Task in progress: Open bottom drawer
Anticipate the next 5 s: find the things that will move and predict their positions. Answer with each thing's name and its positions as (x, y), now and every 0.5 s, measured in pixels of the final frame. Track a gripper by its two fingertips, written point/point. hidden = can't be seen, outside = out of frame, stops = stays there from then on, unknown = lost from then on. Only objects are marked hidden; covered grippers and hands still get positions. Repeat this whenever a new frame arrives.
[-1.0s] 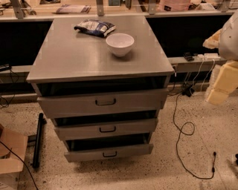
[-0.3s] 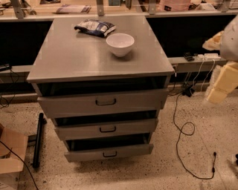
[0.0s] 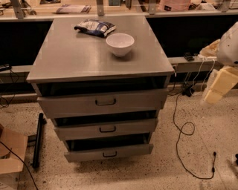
robot gripper with yellow fingers: (199, 55)/(205, 104) (191, 63)/(193, 112) (176, 80)/(174, 125) (169, 96)/(165, 138) (169, 105)/(164, 146) (164, 110)/(157, 148) (158, 119)/(151, 154) (155, 128)/(147, 158) (155, 132)/(146, 160) (151, 134)/(143, 160) (142, 138)/(133, 162)

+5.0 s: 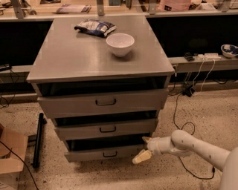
grey drawer with black handle: (108, 146) (108, 146) (108, 146) (108, 146) (109, 148) (109, 153) (109, 154) (109, 154) (109, 154) (109, 156) (109, 159)
robot gripper with yellow fingers: (142, 138)/(133, 162) (138, 140)/(129, 163) (135, 141)/(128, 162) (134, 141)/(127, 159) (130, 145)/(126, 155) (129, 154)/(128, 162) (130, 155)/(128, 166) (131, 154)/(127, 169) (132, 152)/(127, 172) (132, 153)/(126, 173) (132, 157)/(128, 176)

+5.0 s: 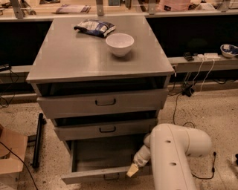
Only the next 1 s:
grey drawer with black handle: (109, 159) (110, 162) (110, 165)
robot gripper with yellow fingers: (132, 157)/(128, 176) (132, 161)/(129, 180) (133, 165)/(129, 184)

